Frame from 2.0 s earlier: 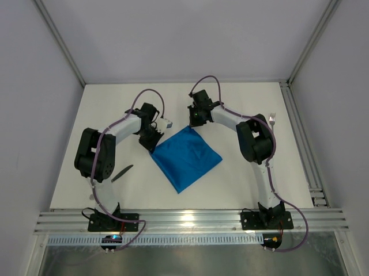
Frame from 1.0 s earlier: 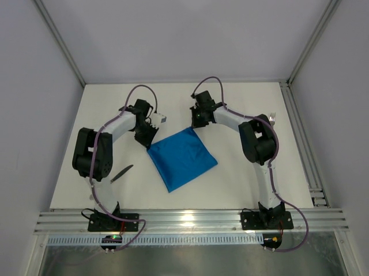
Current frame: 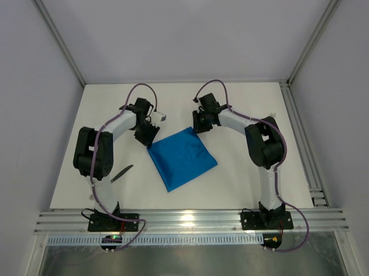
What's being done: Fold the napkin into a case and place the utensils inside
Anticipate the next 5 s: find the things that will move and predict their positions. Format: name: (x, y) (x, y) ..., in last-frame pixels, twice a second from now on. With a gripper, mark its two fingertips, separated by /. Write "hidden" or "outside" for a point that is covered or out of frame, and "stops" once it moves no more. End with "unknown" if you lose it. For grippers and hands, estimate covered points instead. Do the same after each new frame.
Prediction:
robot's left gripper: (147, 145)/(150, 148) (147, 148)/(149, 149) (148, 148)/(150, 149) (148, 148)/(150, 149) (148, 148)/(150, 149) (148, 148)/(150, 149) (147, 144)/(153, 148) (177, 121)/(184, 127) (184, 128)/(189, 133) (185, 131)/(188, 135) (186, 133)/(187, 135)
robot's right gripper: (193, 134)/(196, 133) (192, 135)/(194, 134) (187, 136)/(192, 135) (188, 133)/(194, 130) (189, 130)/(193, 128) (191, 129)/(191, 129) (189, 133)/(189, 133) (202, 131)/(202, 131) (199, 132)/(199, 132) (199, 133)/(199, 133) (201, 136)/(201, 136)

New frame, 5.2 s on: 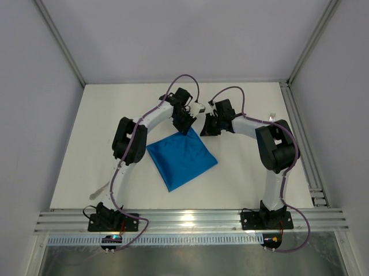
robot's left gripper: (185, 134)/(187, 135) (185, 135)/(185, 135) (185, 134)/(186, 135) (185, 134)/(185, 135) (185, 134)/(185, 134) (184, 137)/(184, 137) (183, 136)/(183, 136) (183, 136)/(183, 136) (181, 134)/(184, 137) (154, 124)/(160, 128) (144, 148)/(148, 150)
robot's right gripper: (201, 135)/(201, 135) (196, 131)/(197, 132) (191, 130)/(193, 130) (190, 130)/(192, 131) (189, 131)/(194, 132) (190, 132)/(195, 133) (190, 131)/(195, 132) (187, 133)/(190, 134) (187, 135)/(187, 135) (183, 140)/(183, 140) (173, 155)/(173, 155)

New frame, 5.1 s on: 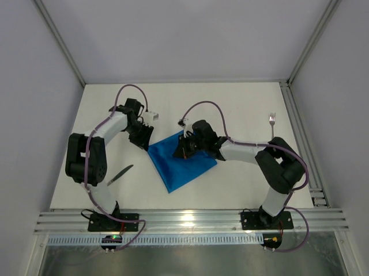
robot's left gripper: (144, 148)/(148, 150) (146, 149)/(148, 150) (147, 149)/(148, 149) (147, 150)/(148, 150) (147, 150)/(148, 150) (147, 146)/(148, 147) (153, 148)/(157, 150) (151, 155)/(153, 156) (151, 155)/(153, 156) (151, 154)/(153, 155) (153, 147)/(158, 150)
robot's right gripper: (173, 156)/(173, 156) (171, 176)/(171, 176) (168, 180)/(168, 180) (167, 187)/(167, 187) (169, 189)/(169, 189) (168, 189)/(168, 189) (165, 191)/(165, 191) (165, 191)/(165, 190) (165, 180)/(169, 176) (195, 178)/(195, 178) (195, 178)/(195, 178)

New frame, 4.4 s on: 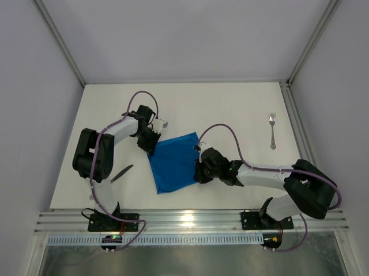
robot's left gripper: (151, 154)/(153, 155) (152, 148)/(156, 150) (163, 162)/(165, 165) (158, 180)/(159, 183) stops
robot's right gripper: (194, 178)/(194, 178) (195, 178)/(195, 178) (193, 177)/(193, 177) (193, 176)/(193, 176) (197, 167)/(205, 166) (209, 173)/(214, 174) (205, 176)/(209, 177) (206, 177)/(210, 177) (201, 179)/(205, 179) (207, 176)/(207, 176) (209, 173)/(213, 174)

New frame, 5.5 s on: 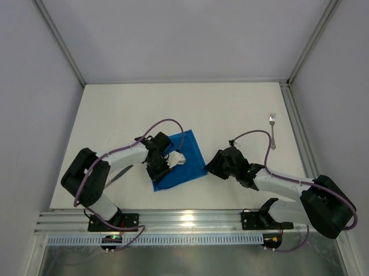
robot's left gripper: (158, 180)/(159, 182) (158, 180)/(159, 182) (158, 180)/(158, 181) (158, 180)/(159, 180) (158, 180)/(159, 180) (158, 180)/(159, 180) (158, 178)/(159, 181) (172, 169)/(175, 183) (178, 165)/(181, 180) (182, 169)/(186, 183) (174, 167)/(176, 175)
robot's right gripper: (205, 168)/(211, 171) (205, 171)/(207, 173) (208, 170)/(208, 170) (210, 165)/(213, 167) (199, 168)/(210, 169) (197, 170)/(203, 170) (200, 173)/(201, 174) (196, 169)/(197, 169) (195, 168)/(195, 168) (194, 166)/(194, 166) (195, 164)/(195, 165)

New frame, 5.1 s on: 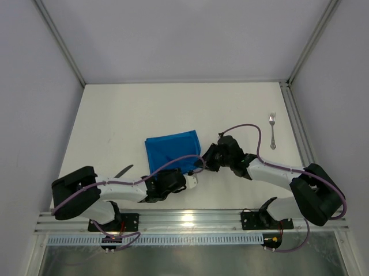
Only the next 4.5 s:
blue cloth napkin: (174, 155) (176, 152) (178, 151) (180, 151) (184, 156) (184, 157) (185, 158) (185, 158) (185, 158) (178, 161)
robot's left gripper: (166, 169)/(168, 176) (154, 171)/(155, 174) (157, 165)/(157, 165) (156, 162)/(156, 162) (160, 163)/(160, 163) (160, 160)/(160, 160) (160, 158)/(160, 158) (160, 158)/(160, 159) (160, 160)/(160, 160) (156, 149)/(156, 149)
robot's right gripper: (195, 164)/(195, 164) (196, 164)/(196, 164) (198, 162)/(199, 163) (198, 163)/(206, 167) (202, 172)/(212, 180) (194, 180)/(205, 171) (189, 188)/(197, 172) (183, 192)/(191, 177) (193, 182)/(194, 181) (190, 175)/(190, 175)

